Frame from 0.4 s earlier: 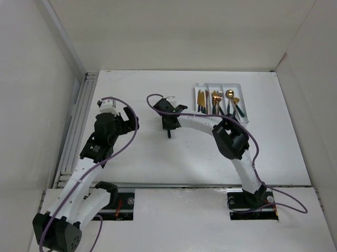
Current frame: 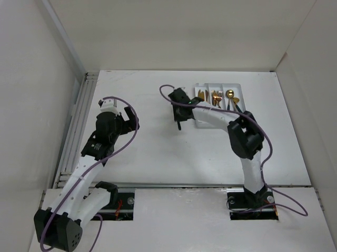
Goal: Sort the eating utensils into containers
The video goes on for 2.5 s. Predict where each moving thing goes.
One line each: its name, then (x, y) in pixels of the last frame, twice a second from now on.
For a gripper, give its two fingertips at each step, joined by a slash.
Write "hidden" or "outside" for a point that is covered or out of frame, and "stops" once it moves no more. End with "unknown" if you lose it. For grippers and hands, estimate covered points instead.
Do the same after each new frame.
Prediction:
gold fork with dark green handle: (177, 117) (194, 113) (210, 109) (220, 107) stops
robot's left gripper: (119, 122)/(137, 118) (118, 123)/(136, 118) (117, 122)/(135, 117) (118, 122)/(136, 117) (118, 129)/(135, 124) (117, 129)/(135, 124)
robot's right gripper: (179, 119)/(179, 119) (217, 97)/(217, 97) (218, 109)/(218, 109) (218, 94)/(231, 94) (290, 94)/(307, 107) (298, 100)/(312, 117)

